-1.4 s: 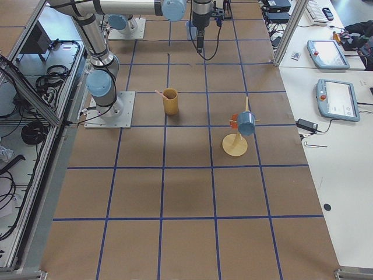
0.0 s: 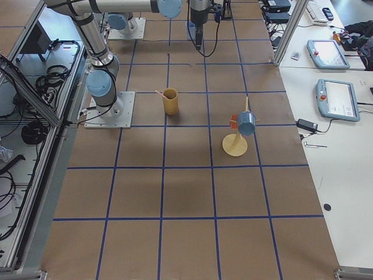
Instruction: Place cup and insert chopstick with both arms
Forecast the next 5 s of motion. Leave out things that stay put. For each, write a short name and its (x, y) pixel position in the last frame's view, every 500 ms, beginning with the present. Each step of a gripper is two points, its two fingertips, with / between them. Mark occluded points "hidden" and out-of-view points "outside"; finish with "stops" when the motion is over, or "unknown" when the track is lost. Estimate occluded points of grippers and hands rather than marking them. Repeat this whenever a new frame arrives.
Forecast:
light blue cup: (191, 30) (191, 30) (191, 30) (191, 30) (191, 30) (191, 30) (191, 30) (191, 30) (193, 30) (197, 40) (200, 50)
robot's left gripper: outside outside outside outside outside (194, 9)/(195, 15) (191, 16)/(192, 21) (189, 23)/(190, 25) (194, 23)/(194, 23) (193, 35)/(193, 36) (197, 45)/(197, 46)
robot's right gripper: (199, 37)/(199, 49) (199, 38)/(198, 50) (199, 40)/(199, 52) (200, 42)/(199, 54) (196, 45)/(196, 57) (185, 58)/(186, 70) (175, 72)/(178, 85) (165, 82)/(170, 95) (160, 85)/(165, 98) (155, 88)/(159, 98) (155, 90)/(157, 96)

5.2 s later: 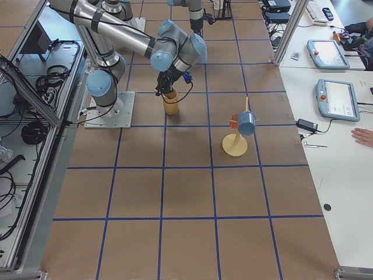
pink chopstick: (165, 97) (165, 97) (165, 96) (165, 92) (168, 81) (171, 69) (180, 59) (189, 49) (192, 42) (193, 38) (195, 38)
robot's left gripper: (199, 47)/(199, 47) (201, 48)/(202, 49) (202, 40)/(204, 46) (205, 12)/(207, 20) outside outside stops
robot's right gripper: (155, 91)/(157, 95) (156, 92)/(157, 95) (157, 92)/(157, 94) (157, 86)/(157, 88) (158, 73)/(159, 74) (161, 60)/(161, 62) (171, 53)/(171, 55) (182, 41)/(183, 43) (185, 32)/(186, 33) (186, 28)/(186, 29) (187, 27)/(188, 28)

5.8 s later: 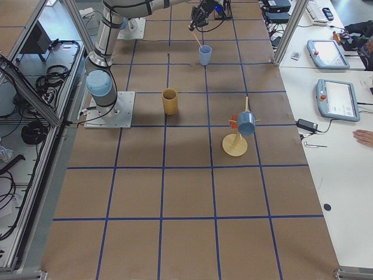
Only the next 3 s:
pink chopstick: (196, 38) (198, 43) (199, 48) stops
robot's right gripper: (190, 30)/(190, 31) (192, 31)/(193, 32) (192, 31)/(193, 33) (191, 22)/(195, 29) (206, 23)/(212, 33) (221, 40)/(225, 51) (216, 47)/(219, 58)

